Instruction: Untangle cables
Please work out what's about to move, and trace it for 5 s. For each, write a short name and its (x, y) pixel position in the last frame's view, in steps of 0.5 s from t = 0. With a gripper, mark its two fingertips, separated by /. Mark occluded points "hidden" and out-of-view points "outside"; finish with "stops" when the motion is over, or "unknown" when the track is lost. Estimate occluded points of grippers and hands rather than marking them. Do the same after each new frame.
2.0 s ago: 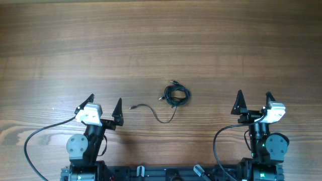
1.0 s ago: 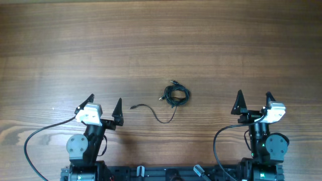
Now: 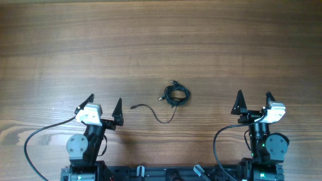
tangled black cable bundle: (173, 98) (173, 98) (173, 98) (173, 97) (172, 95) (140, 94) (139, 94) (136, 94) (138, 80) (140, 84) (141, 93)
robot's left gripper: (94, 95)/(120, 99) (85, 92)/(112, 92) (117, 66)/(138, 65) (161, 69)/(179, 77) (170, 86)/(175, 89) (129, 85)/(142, 85) (117, 87)/(133, 79) (126, 96)/(133, 94) (129, 83)/(129, 83) (125, 95)/(134, 83) (119, 91)/(133, 84)
robot's right gripper: (240, 91)/(267, 93) (240, 91)/(267, 93) (240, 91)/(267, 93) (240, 91)/(267, 93) (240, 91)/(267, 93) (240, 91)/(267, 93) (240, 91)/(267, 93) (240, 91)/(267, 93) (240, 91)/(267, 93) (226, 92)/(232, 100) (219, 78)/(234, 85)

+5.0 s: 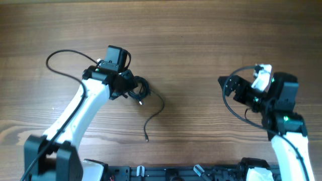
tangled black cable bundle: (141, 93) (139, 93) (139, 79) (148, 84) (152, 88) (152, 88) (147, 80) (142, 72) (141, 69) (142, 70) (143, 71)
robot's left gripper: (119, 91)/(133, 84) (130, 92)/(130, 92) (128, 78)/(128, 78) (148, 83)/(149, 83) (148, 82)/(148, 82) (154, 85)/(155, 85) (139, 79)/(140, 79) (133, 67)/(133, 67) (131, 69)/(131, 69) (137, 75)/(138, 75) (124, 66)/(124, 65)
robot's right gripper: (219, 78)/(234, 85) (196, 86)/(211, 88) (181, 83)/(191, 83) (167, 83)/(174, 81) (158, 87)/(162, 82) (153, 78)/(157, 75) (183, 81)/(184, 81) (162, 83)/(170, 80) (148, 89)/(148, 89) (154, 69)/(154, 69) (160, 92)/(179, 88)

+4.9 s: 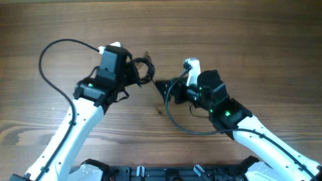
tangled black cable bundle: (143, 71) (143, 71) (145, 70) (137, 67) (139, 68) (151, 74) (162, 81) (158, 81) (156, 82) (154, 84) (151, 82)
robot's left gripper: (133, 71)/(133, 71) (126, 66)/(126, 66) (136, 71)/(137, 71) (120, 69)/(120, 68) (120, 72)/(120, 71) (135, 76)/(136, 76) (155, 80)/(155, 80) (156, 85)/(157, 85) (146, 83)/(146, 82) (145, 84)/(145, 84) (133, 81)/(133, 81)
robot's right gripper: (157, 82)/(173, 79) (161, 105)/(179, 100) (178, 113)/(197, 106) (149, 95)/(167, 86) (148, 85)/(148, 85) (160, 64)/(160, 64) (165, 64)/(165, 64) (167, 70)/(167, 70) (165, 68)/(166, 67) (166, 64)/(166, 64) (162, 74)/(163, 74)

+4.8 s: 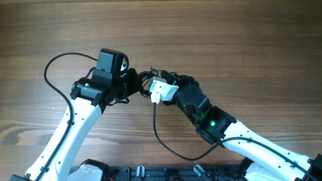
tangled black cable bundle: (151, 82) (150, 82) (150, 82) (148, 80) (142, 71) (134, 66) (140, 68) (151, 72) (157, 73) (165, 79) (167, 81)
robot's left gripper: (139, 83)/(140, 83) (136, 82)/(137, 81) (144, 84)/(145, 83) (134, 78)/(134, 78) (138, 80)/(138, 80) (123, 67)/(123, 67) (135, 70)/(135, 69) (143, 71)/(144, 71) (146, 71)/(146, 71) (147, 74)/(148, 74) (147, 75)/(148, 75)
robot's right gripper: (164, 72)/(164, 72) (153, 86)/(153, 86) (150, 101)/(152, 95) (144, 117)/(160, 98) (138, 92)/(145, 87) (173, 95)/(173, 95) (169, 88)/(182, 81) (161, 82)/(166, 82) (163, 82)/(165, 82) (162, 80)/(162, 80) (159, 77)/(172, 78)

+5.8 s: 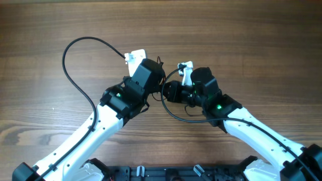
tangled black cable bundle: (157, 79) (157, 79) (157, 77) (158, 77) (167, 75) (150, 76) (155, 76) (168, 76) (176, 77) (169, 78) (177, 78)
robot's left gripper: (146, 74)/(147, 74) (146, 76)/(147, 76) (145, 74)/(145, 73) (144, 77)/(145, 77) (158, 80)/(159, 80) (139, 72)/(140, 72) (149, 78)/(149, 78) (153, 84)/(153, 84) (111, 73)/(132, 64) (138, 81)/(156, 72) (168, 89)/(170, 87)
robot's right gripper: (159, 88)/(160, 88) (164, 76)/(169, 78) (155, 88)/(161, 90) (159, 83)/(159, 83) (163, 80)/(163, 80) (164, 73)/(174, 76) (160, 75)/(167, 82) (167, 68)/(167, 68) (169, 59)/(169, 59) (167, 55)/(167, 54) (167, 56)/(167, 56)

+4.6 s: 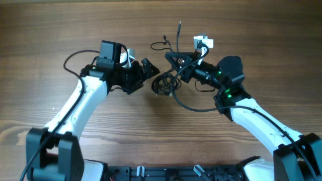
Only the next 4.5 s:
tangled black cable bundle: (167, 78) (170, 77) (149, 74) (162, 76) (173, 86) (171, 98) (173, 98) (175, 99) stops
robot's left gripper: (144, 84)/(159, 72) (165, 90)/(165, 90) (110, 66)/(110, 66) (151, 63)/(151, 63) (157, 70)/(158, 70) (145, 69)/(152, 69) (155, 82)/(157, 86) (156, 85)/(158, 87) (154, 82)/(157, 86) (162, 88)/(162, 88)
robot's right gripper: (167, 55)/(167, 55) (173, 54)/(173, 54) (201, 68)/(208, 72) (172, 74)/(181, 65) (168, 77)/(168, 77) (166, 91)/(166, 91) (170, 93)/(170, 92) (170, 94)/(170, 94) (170, 95)/(170, 94) (172, 97)/(170, 91)

